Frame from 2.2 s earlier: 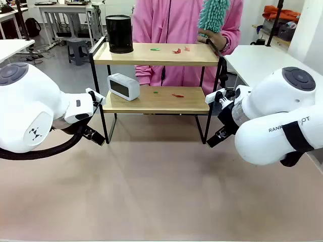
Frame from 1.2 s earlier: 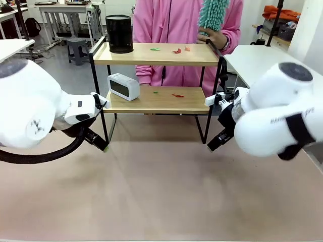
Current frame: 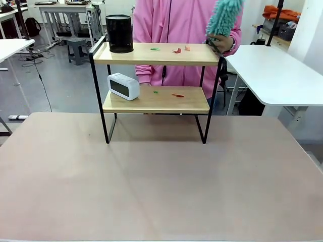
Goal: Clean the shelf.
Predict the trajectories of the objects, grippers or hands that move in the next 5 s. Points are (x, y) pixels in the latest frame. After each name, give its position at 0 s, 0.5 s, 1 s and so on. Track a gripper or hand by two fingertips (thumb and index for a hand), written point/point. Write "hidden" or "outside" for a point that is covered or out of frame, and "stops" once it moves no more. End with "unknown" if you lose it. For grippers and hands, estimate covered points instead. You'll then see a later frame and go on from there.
teal microfiber duster: (226, 13) (236, 33) (247, 53) (255, 68) (254, 68) (254, 69) (254, 69) (253, 70) (251, 71) (259, 76) (291, 102)
hand on the right: (220, 32)/(208, 35) (225, 42)/(215, 49) (230, 52)/(221, 63) (234, 59)/(227, 74) (234, 59)/(227, 74) (234, 59)/(227, 74) (234, 60)/(226, 74) (234, 60)/(226, 75) (234, 68)/(225, 82) (229, 98)/(222, 106) outside
robot's right gripper: outside outside outside (307, 92)/(307, 62) (268, 96)/(266, 68) (270, 92)/(269, 63) (268, 80)/(268, 68) (265, 76)/(265, 72) (263, 79)/(263, 75) (273, 74)/(273, 70) outside

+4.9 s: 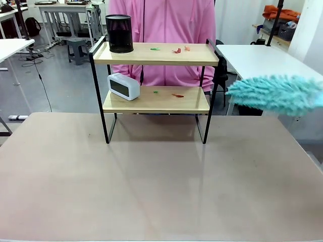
teal microfiber duster: (289, 96) (299, 128) (299, 125) (299, 123) (300, 121) (299, 119) (291, 43) (277, 33) (256, 35) (235, 38) (221, 42)
black mesh pen holder: (120, 34) (120, 34) (126, 28) (133, 22) (144, 16) (175, 8) (174, 4) (176, 6) hidden hidden hidden
hand on the left: outside outside outside outside (153, 9)/(133, 6) (164, 1)/(177, 0) (162, 0)/(177, 0) (164, 1)/(181, 0) (172, 0)/(189, 0) (181, 0)/(198, 0) (186, 0)/(203, 0)
hand on the right: outside outside outside outside (216, 114)/(218, 121) (209, 112)/(211, 119) outside outside outside (213, 114)/(216, 121) (214, 114)/(217, 121)
robot's right gripper: outside outside outside outside outside outside outside (322, 57)/(320, 57) (283, 64)/(280, 64) (255, 55)/(252, 55) (244, 55)/(240, 55)

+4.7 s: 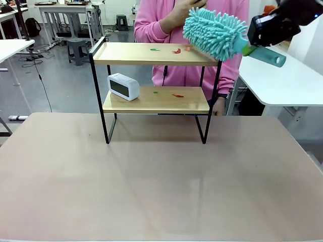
teal microfiber duster: (227, 39) (217, 43) (208, 47) (189, 51) (165, 66) (208, 47) (268, 18) (302, 80) (306, 107) stops
black mesh pen holder: hidden hidden hidden hidden hidden hidden hidden (149, 14) (128, 30) (123, 34) (123, 34)
green paper scrap: (155, 49) (155, 49) (155, 49) (146, 51) (112, 107) (109, 139) (116, 161) (118, 166) stops
red paper scrap: (177, 51) (176, 51) (176, 51) (160, 55) (130, 137) (124, 159) (125, 161) stops
orange paper scrap: (187, 49) (182, 49) (177, 48) (155, 52) (136, 118) (133, 143) (134, 155) stops
hand on the left: (184, 0)/(201, 0) (186, 0)/(204, 0) (189, 0)/(206, 0) (189, 0)/(207, 0) (189, 0)/(207, 0) (188, 0)/(207, 0) (188, 0)/(206, 1) (167, 3)/(152, 1) (141, 19)/(114, 13) (138, 43)/(117, 37) (139, 70)/(128, 63)
robot's right gripper: (248, 53)/(244, 53) (241, 59)/(237, 58) (226, 62)/(223, 62) (210, 64)/(207, 64) (204, 76)/(203, 76) (245, 80)/(246, 78) (314, 40)/(318, 36) outside outside outside outside

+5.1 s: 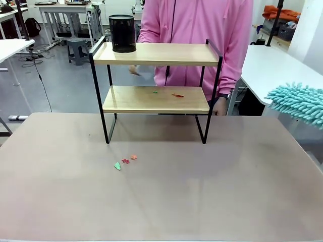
teal microfiber duster: (305, 107) (305, 106) (285, 127) (258, 141) (235, 123) (225, 103) (216, 99) (207, 98) (194, 97) (178, 98) (160, 103)
white digital clock: hidden (177, 7) (172, 4) (168, 4) (169, 4) (172, 4) (173, 3) (174, 3) (176, 3) (181, 3) (193, 3)
long red paper scrap: (178, 96) (178, 96) (178, 96) (178, 96) hidden (178, 96) (178, 96) (178, 96) (171, 96) (158, 96) (137, 102)
hand on the left: (140, 75)/(131, 69) (170, 4)/(183, 2) (164, 0)/(173, 0) (159, 0)/(169, 0) (160, 0)/(171, 0) (164, 0)/(174, 0) (165, 0)/(176, 0) (166, 0)/(176, 0) (169, 0)/(179, 0) (173, 0)/(184, 0) (185, 0)/(197, 0)
robot's right gripper: outside outside outside (311, 163)/(310, 164) (280, 142)/(278, 142) (245, 116)/(242, 116) (232, 118)/(229, 118) (219, 118)/(215, 118) (204, 117)/(200, 117) (189, 117)/(186, 116) (170, 121)/(167, 121)

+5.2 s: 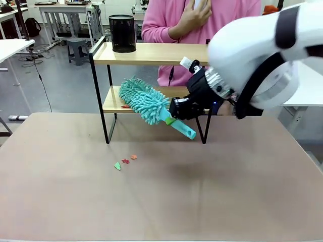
teal microfiber duster: (152, 105) (162, 131) (185, 128) (246, 114) (308, 99) (307, 100) (306, 99) (306, 99) (303, 72) (293, 72) (278, 102)
white digital clock: (200, 3) (202, 2) (195, 2) (193, 2) (191, 2) (187, 4) (154, 49) (128, 83) (126, 87) stops
long red paper scrap: (126, 107) (129, 151) stops
hand on the left: (192, 0)/(203, 0) (193, 0)/(205, 0) (186, 0)/(198, 0) (184, 0)/(196, 0) (181, 0)/(194, 0) (178, 3)/(193, 0) (154, 44)/(151, 47) (136, 77)/(115, 79) (149, 78)/(136, 79) outside outside
hand on the right: (219, 115)/(222, 121) outside (217, 116)/(219, 122) (215, 115)/(217, 122) (213, 115)/(216, 122) (213, 115)/(215, 122) (212, 115)/(215, 122) (212, 115)/(215, 122) (212, 115)/(215, 122) outside outside
robot's left gripper: outside outside outside outside outside outside outside outside outside (31, 68)/(44, 90) (33, 73)/(49, 96)
robot's right gripper: (170, 124)/(168, 123) (197, 143)/(196, 142) (246, 141)/(248, 139) outside outside outside outside outside outside outside outside

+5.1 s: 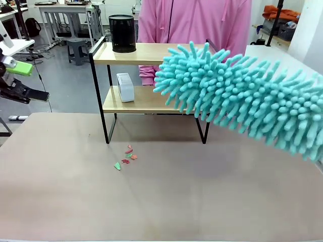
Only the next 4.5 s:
teal microfiber duster: (275, 108) (256, 156) (238, 152) (225, 148) (224, 145) (223, 142) (223, 142) (223, 143) (223, 143) (217, 147)
robot's left gripper: (35, 73)/(51, 96) (79, 76)/(95, 100) (112, 101)/(124, 117) (128, 140)/(143, 146) (129, 154)/(146, 157) (134, 156)/(147, 157) (144, 161)/(148, 161) (146, 162)/(148, 162) (146, 162)/(148, 162) (144, 166)/(146, 165)
robot's right gripper: outside outside (291, 146)/(295, 146) (294, 143)/(298, 143) (294, 142)/(298, 142) (292, 139)/(296, 139) (293, 141)/(297, 140) (293, 141)/(297, 140) (289, 142)/(303, 139) (280, 120)/(295, 115)

